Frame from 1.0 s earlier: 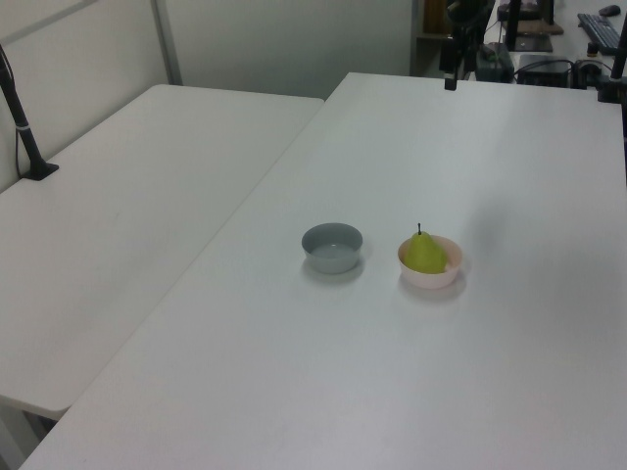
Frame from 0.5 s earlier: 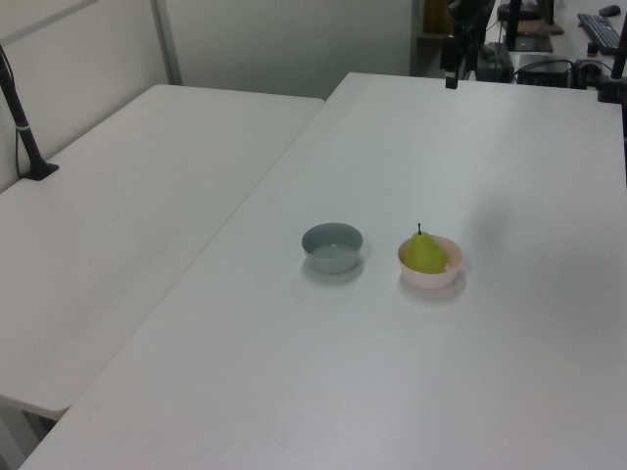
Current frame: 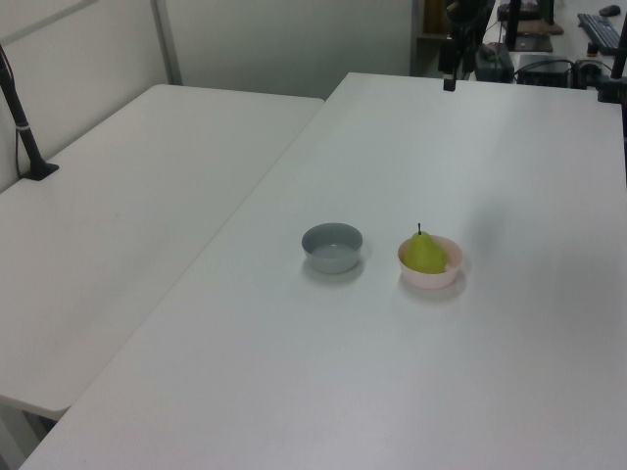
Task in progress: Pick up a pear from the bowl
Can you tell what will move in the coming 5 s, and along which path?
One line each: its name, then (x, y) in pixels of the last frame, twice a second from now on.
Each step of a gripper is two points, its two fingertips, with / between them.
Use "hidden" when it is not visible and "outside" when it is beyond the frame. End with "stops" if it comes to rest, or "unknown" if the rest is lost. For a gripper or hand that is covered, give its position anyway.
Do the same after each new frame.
green pear: (425, 254) (425, 254) (425, 254) (425, 254) (425, 254) (425, 254) (424, 249) (423, 232) (422, 193) (428, 153) (418, 179)
gripper: (467, 73)/(450, 91) (446, 94)/(435, 115) (438, 125)/(433, 147) (431, 182)/(433, 209) (426, 221)/(431, 250) (426, 235)/(434, 265) (426, 244)/(432, 267) (424, 229)/(431, 250) (428, 185)/(433, 205) (441, 132)/(441, 146) (424, 177)/(424, 191)

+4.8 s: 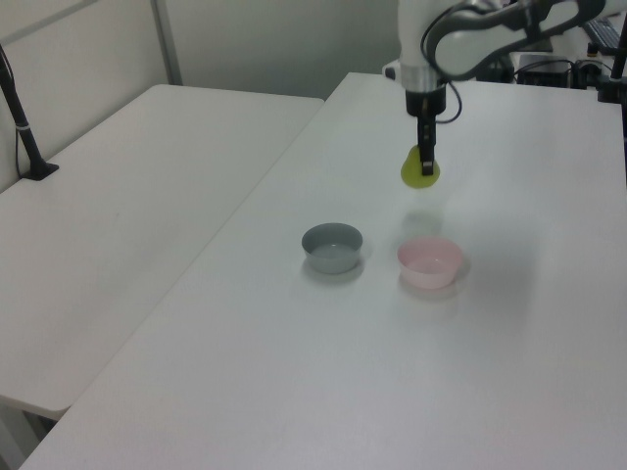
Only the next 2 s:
green pear: (420, 167) (415, 199) stops
gripper: (430, 157)/(430, 172) (423, 190)/(423, 205) (420, 181)/(419, 203) (431, 112)/(420, 133) (458, 90)/(443, 109)

